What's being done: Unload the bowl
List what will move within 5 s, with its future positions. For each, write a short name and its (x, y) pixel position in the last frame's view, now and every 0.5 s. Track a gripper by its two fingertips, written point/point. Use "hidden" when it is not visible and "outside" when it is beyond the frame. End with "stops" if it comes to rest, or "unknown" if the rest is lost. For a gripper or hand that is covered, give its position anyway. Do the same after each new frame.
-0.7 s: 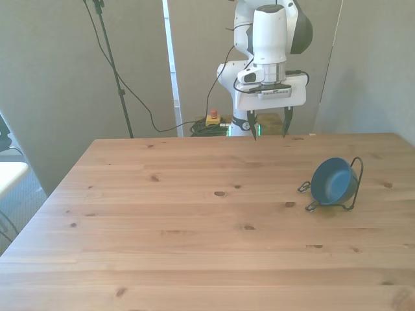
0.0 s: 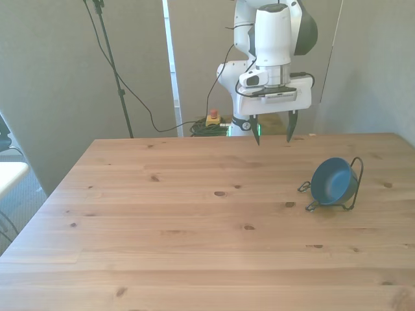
blue bowl: (334, 181) (334, 181) (334, 181) (334, 181) (334, 181) (334, 181) (334, 181) (334, 182) (328, 177) (309, 168) (287, 164)
gripper: (260, 143)/(287, 140) (280, 158)/(307, 150) (300, 168)/(324, 153) (326, 169)/(345, 150) (327, 173)/(345, 153) (327, 173)/(345, 153) (328, 170)/(338, 158) (329, 163)/(332, 159) (328, 157)/(328, 157) (325, 143)/(325, 143) (310, 132)/(310, 132)

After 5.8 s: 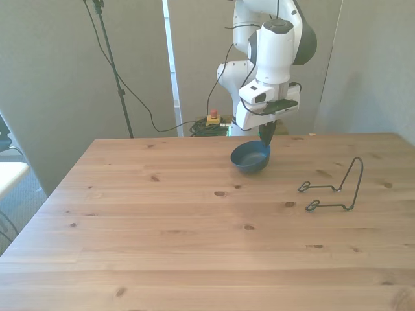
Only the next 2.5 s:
blue bowl: (250, 157) (243, 165) (240, 169) stops
gripper: (266, 144)/(266, 144) (259, 154)/(259, 154) (257, 160)/(257, 160) (254, 160)/(261, 159) (249, 158)/(265, 156) (259, 140)/(282, 137)

